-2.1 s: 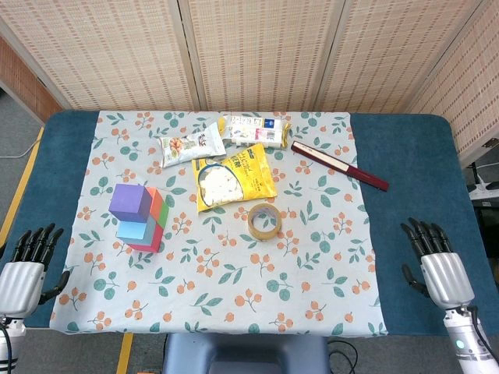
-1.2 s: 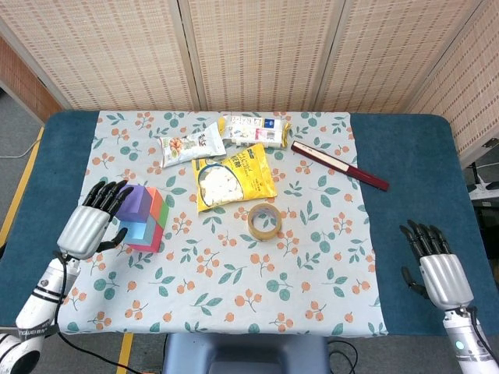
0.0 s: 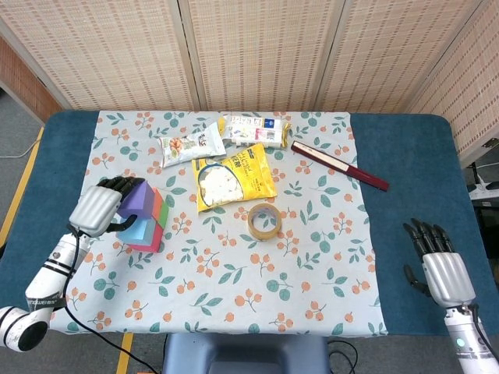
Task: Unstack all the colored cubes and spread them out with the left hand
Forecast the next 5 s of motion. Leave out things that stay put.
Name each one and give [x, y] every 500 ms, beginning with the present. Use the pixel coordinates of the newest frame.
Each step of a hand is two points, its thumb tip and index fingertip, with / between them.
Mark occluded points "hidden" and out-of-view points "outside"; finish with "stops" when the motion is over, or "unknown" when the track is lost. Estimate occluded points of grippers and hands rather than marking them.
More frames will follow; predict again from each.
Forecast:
purple cube: [135, 201] [129, 239] [110, 279] [107, 272] stops
light blue cube: [136, 228] [136, 228] [136, 228] [136, 228] [136, 228] [136, 228] [152, 231] [183, 238] [193, 242] [193, 242] [199, 245]
pink-red cube: [146, 237] [146, 237] [146, 237] [146, 237] [146, 237] [146, 237] [151, 238] [162, 240] [168, 240] stops
left hand: [136, 217]/[143, 180] [125, 256]/[137, 220] [108, 296]/[118, 260] [98, 294]/[104, 254] [100, 271]/[101, 230] [113, 259]/[115, 218] [139, 259]/[145, 219] [175, 266]/[189, 227] [193, 267]/[212, 231] [191, 260]/[210, 225] [198, 260]/[215, 224]
right hand: [406, 266]/[405, 224] [401, 270]/[398, 228] [396, 273]/[392, 231] [396, 273]/[393, 231] [396, 273]/[393, 231] [397, 271]/[394, 229] stops

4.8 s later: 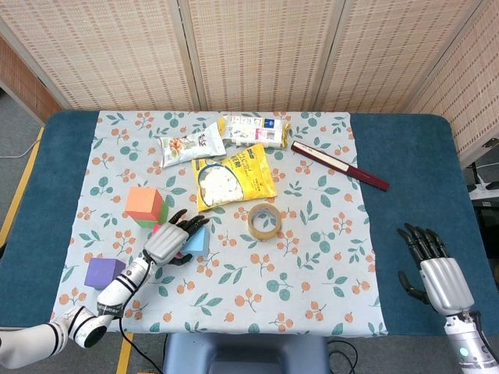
light blue cube: [193, 241] [210, 251] [223, 270] [228, 278] stops
orange cube: [144, 204] [144, 204] [144, 204] [144, 204] [144, 204] [145, 204] [145, 192] [147, 163] [142, 162] [117, 192] [106, 207]
green cube: [152, 213] [152, 213] [152, 213] [152, 213] [152, 213] [152, 213] [153, 208] [154, 192] stops
left hand: [191, 256]/[208, 220] [208, 266]/[226, 230] [215, 287]/[238, 253] [195, 265]/[215, 228] [157, 221]/[171, 182] [151, 216]/[162, 179] [154, 203]/[161, 176] [157, 173]/[161, 147] [152, 170]/[156, 146] [126, 201]/[131, 176] [112, 218]/[116, 188]
right hand: [400, 272]/[398, 229] [398, 273]/[396, 231] [398, 274]/[396, 232] [397, 276]/[393, 234] [396, 277]/[393, 234] [398, 275]/[395, 233] [399, 273]/[396, 231] [401, 270]/[399, 227] [404, 268]/[403, 226] [397, 275]/[394, 233] [394, 279]/[391, 236]

